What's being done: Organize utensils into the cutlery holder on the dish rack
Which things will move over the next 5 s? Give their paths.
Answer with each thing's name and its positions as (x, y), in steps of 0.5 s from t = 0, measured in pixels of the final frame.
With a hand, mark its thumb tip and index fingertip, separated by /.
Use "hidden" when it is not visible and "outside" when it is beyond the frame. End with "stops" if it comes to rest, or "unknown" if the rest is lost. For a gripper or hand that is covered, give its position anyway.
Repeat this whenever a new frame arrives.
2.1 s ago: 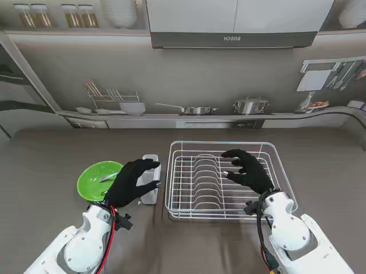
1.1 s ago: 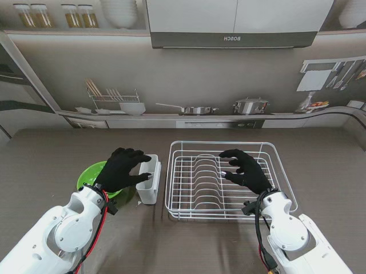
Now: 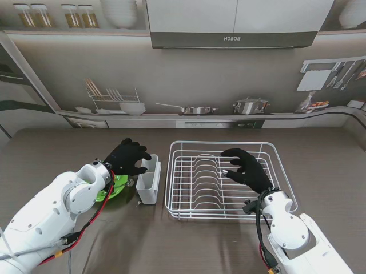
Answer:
left black-gloved robot hand: (146, 170)/(150, 159) (149, 173)/(153, 163) (150, 174)/(153, 166) (150, 174)/(152, 168) (150, 175)/(152, 169) (150, 176)/(152, 170) (149, 177)/(152, 171) (148, 177)/(152, 170) (150, 175)/(153, 166) (152, 174)/(154, 164) (155, 170)/(156, 160)

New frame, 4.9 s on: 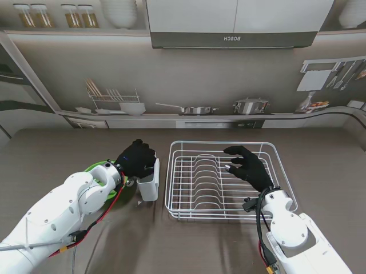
white plastic cutlery holder: (148, 176) (155, 170) (158, 170) (160, 173) stops
left black-gloved robot hand: (153, 171)/(155, 162) (160, 164)/(162, 154) (165, 164)/(166, 155) (165, 168)/(167, 159) (164, 170)/(166, 162) (163, 171)/(164, 162) (162, 170)/(163, 160) (158, 168)/(160, 156) (145, 163)/(146, 149) (134, 165)/(134, 151) (131, 167)/(132, 154)

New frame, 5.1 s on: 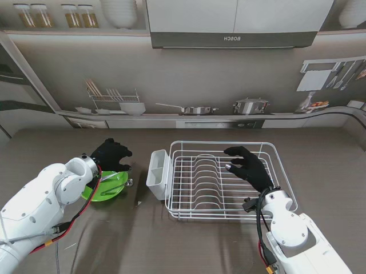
metal fork: (117, 173) (117, 173) (118, 172) (119, 173) (120, 173) (121, 174) (120, 173) (121, 169) (126, 159) (145, 147) (155, 144)
left black-gloved robot hand: (130, 168)/(132, 155) (130, 171)/(134, 158) (130, 172)/(133, 161) (130, 172)/(132, 163) (130, 171)/(132, 165) (130, 171)/(131, 166) (129, 169)/(130, 165) (129, 163)/(131, 158) (133, 153)/(134, 148) (149, 142)/(151, 136) (159, 137)/(161, 133)

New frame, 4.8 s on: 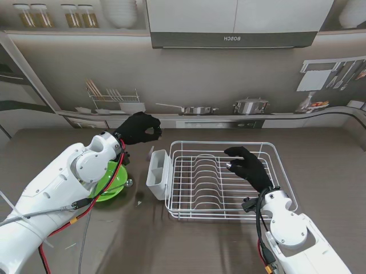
metal fork: (154, 144) (156, 144) (160, 145) (162, 151) (160, 160) (161, 160) (155, 156) stops
left black-gloved robot hand: (158, 138)/(160, 133) (161, 137)/(163, 133) (164, 138)/(165, 133) (165, 144)/(166, 139) (162, 154)/(164, 148) (160, 155)/(163, 144) (147, 157)/(149, 144) (134, 171)/(138, 160) (128, 179)/(132, 170) (129, 181)/(134, 172) (131, 182)/(135, 175)

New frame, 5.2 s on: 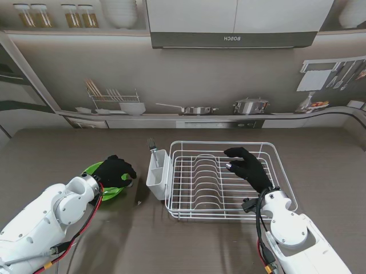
small metal spoon: (117, 188) (119, 188) (120, 189) (118, 188) (119, 187) (121, 181) (126, 172) (144, 163) (159, 159) (160, 169) (159, 173)
left black-gloved robot hand: (132, 182)/(136, 177) (132, 183)/(135, 179) (132, 182)/(135, 178) (131, 181)/(133, 177) (130, 179)/(133, 175) (130, 171)/(132, 167) (133, 161)/(136, 156) (149, 151)/(152, 147) (163, 146)/(166, 142) (163, 159)/(166, 154) (158, 164)/(163, 156)

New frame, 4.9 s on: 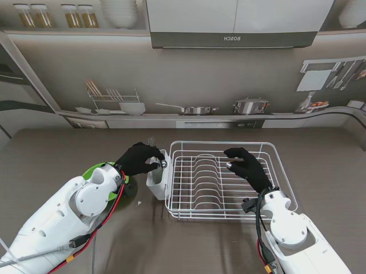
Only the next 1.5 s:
left black-gloved robot hand: (159, 166)/(164, 160) (156, 161)/(159, 145) (161, 167)/(163, 149) (165, 170)/(166, 151)

